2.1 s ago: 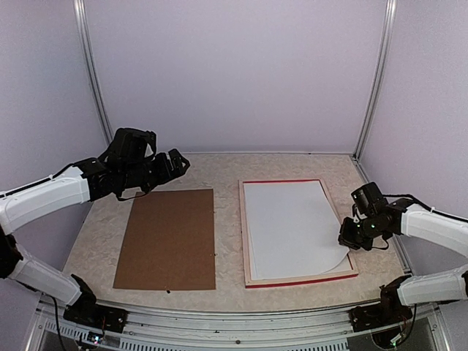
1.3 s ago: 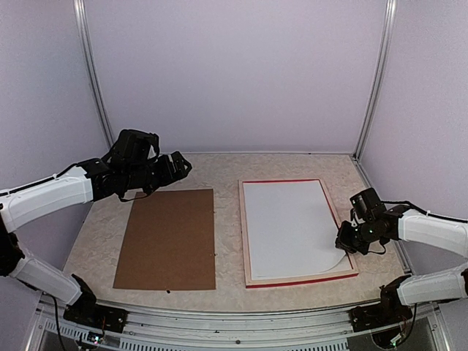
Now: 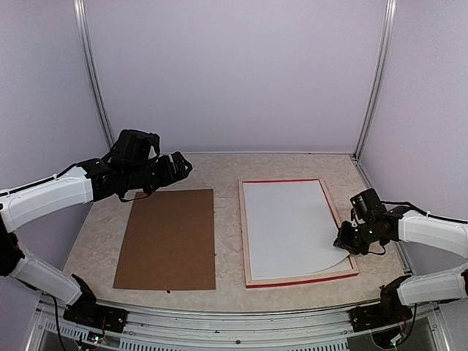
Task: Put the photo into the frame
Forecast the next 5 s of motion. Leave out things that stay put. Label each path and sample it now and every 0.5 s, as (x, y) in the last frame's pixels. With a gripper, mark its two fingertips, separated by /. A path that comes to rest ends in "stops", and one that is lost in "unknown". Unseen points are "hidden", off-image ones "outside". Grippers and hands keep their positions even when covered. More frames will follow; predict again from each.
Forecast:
robot's left gripper: (166, 178)/(191, 167) (168, 180)/(193, 169) (221, 217)/(250, 218) (263, 251)/(290, 259) (257, 264)/(283, 274) (254, 265)/(281, 277) (258, 240)/(287, 250) (183, 174)/(213, 171) (122, 196)/(147, 187) (120, 223)/(143, 213) (123, 230)/(144, 220)
robot's right gripper: (335, 243)/(341, 246) (340, 231)/(353, 236) (331, 231)/(345, 236) (329, 234)/(343, 239) (329, 238)/(343, 242) (329, 239)/(343, 243) (328, 233)/(343, 237) (306, 202)/(324, 204) (220, 213)/(240, 209) (201, 235)/(221, 233) (198, 234)/(217, 234)

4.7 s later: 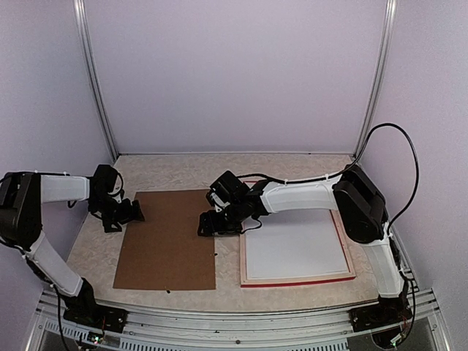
brown backing board: (169, 241) (169, 241) (172, 239) (178, 231) (178, 225) (178, 219) (176, 216) (175, 214) (168, 205) (177, 193) (168, 202)
robot's left gripper: (121, 229)/(143, 219) (125, 229)/(145, 220) (129, 228)/(144, 219) (134, 211)/(146, 203) (140, 196)/(149, 189) (142, 188)/(152, 179) (143, 182)/(152, 175) (145, 181)/(147, 180) (143, 166)/(143, 165) (155, 155)/(156, 155) (149, 157)/(149, 157)
robot's right gripper: (199, 234)/(218, 233) (196, 234)/(215, 234) (198, 233)/(217, 234) (208, 225)/(226, 226) (212, 224)/(230, 225) (209, 223)/(225, 225) (206, 225)/(220, 228) (206, 226)/(221, 228) (209, 213)/(227, 213) (201, 182)/(218, 184) (207, 197)/(224, 199)

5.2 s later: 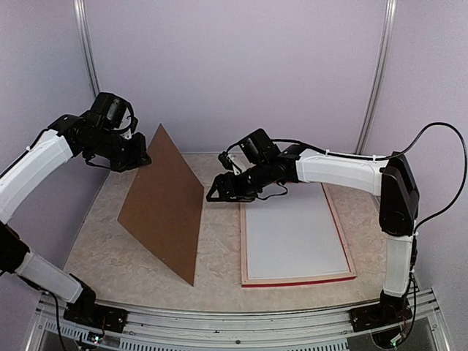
brown backing board: (165, 205) (171, 206) (182, 204) (199, 204) (217, 205) (225, 208) (235, 216) (249, 220) (284, 207) (307, 209) (304, 219)
robot's left gripper: (150, 161)/(150, 161) (152, 165)/(164, 160) (171, 159)/(185, 150) (194, 162)/(208, 153) (201, 159)/(215, 151) (197, 156)/(211, 150) (192, 161)/(207, 155) (179, 168)/(199, 161) (171, 173)/(197, 165) (173, 172)/(198, 164) (174, 177)/(199, 169)
robot's right gripper: (208, 199)/(226, 200) (212, 202)/(230, 204) (216, 183)/(234, 188) (214, 162)/(229, 172) (212, 154)/(226, 167) (226, 164)/(237, 170) (251, 176)/(253, 177) (268, 188)/(268, 188) (315, 169)/(315, 169) (338, 180)/(338, 180) (335, 187)/(335, 187)

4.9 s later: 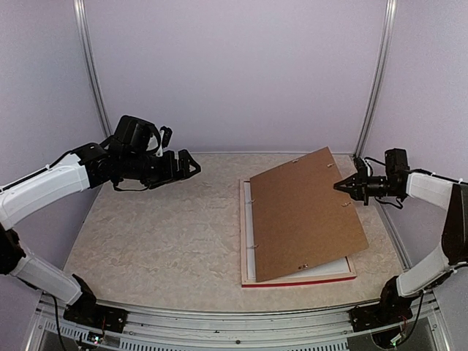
brown backing board: (304, 219) (301, 221) (299, 222) (298, 223) (296, 224) (295, 225) (295, 227) (292, 229) (292, 230) (290, 232) (289, 233)
robot's left gripper: (174, 177)/(199, 169) (174, 178)/(199, 170) (175, 179)/(200, 171) (174, 179)/(200, 171) (174, 179)/(200, 171) (174, 179)/(200, 171) (175, 182)/(201, 175) (175, 185)/(201, 178) (179, 189)/(205, 183) (184, 194)/(210, 189) (194, 202)/(221, 199)
robot's right gripper: (335, 186)/(335, 186) (332, 191)/(332, 191) (331, 194)/(331, 195) (330, 195)/(330, 195) (327, 197)/(327, 197) (326, 198)/(326, 201) (321, 197)/(327, 206) (318, 203)/(326, 210) (318, 204)/(327, 210) (318, 204)/(331, 211) (325, 199)/(341, 205)

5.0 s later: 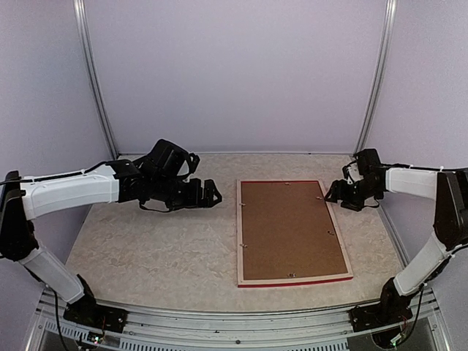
red-edged wooden picture frame: (288, 233) (280, 235) (266, 238) (253, 240) (249, 241) stops
brown backing board: (289, 233) (281, 234) (266, 236) (253, 238) (249, 239) stops
robot's left gripper: (194, 202)/(221, 199) (218, 234)/(246, 235) (222, 242)/(248, 243) (193, 240)/(222, 239) (165, 217)/(195, 215) (157, 208)/(186, 205) (159, 210)/(188, 206) (160, 210)/(189, 207) (161, 211)/(190, 208) (162, 213)/(190, 210) (170, 219)/(199, 217)
robot's right gripper: (325, 199)/(341, 205) (324, 218)/(340, 224) (310, 229)/(326, 234) (285, 232)/(305, 232) (259, 252)/(279, 238) (235, 282)/(249, 259) (238, 289)/(250, 266) (241, 288)/(252, 265) (241, 286)/(252, 264) (242, 284)/(254, 261) (245, 263)/(261, 244)

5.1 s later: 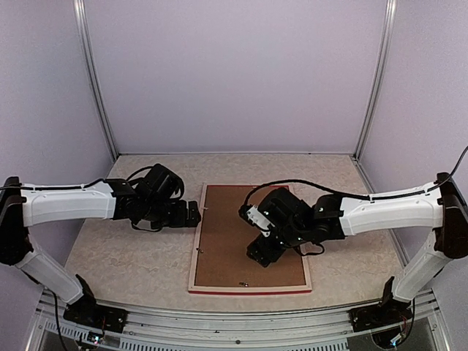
robot's left gripper: (172, 220)/(200, 219) (180, 214)/(207, 214) (198, 204)/(224, 208) (204, 206)/(230, 211) (204, 205)/(229, 211) (204, 207)/(230, 212) (205, 209)/(229, 214) (206, 217)/(231, 222) (197, 219)/(223, 225) (197, 236)/(225, 245) (197, 248)/(226, 257)
robot's right gripper: (249, 255)/(266, 237) (268, 236)/(289, 225) (276, 240)/(297, 229) (277, 241)/(298, 231) (277, 241)/(298, 232) (277, 242)/(298, 233) (277, 243)/(299, 234) (277, 242)/(298, 234) (277, 243)/(298, 235) (278, 245)/(300, 237) (279, 247)/(301, 239)

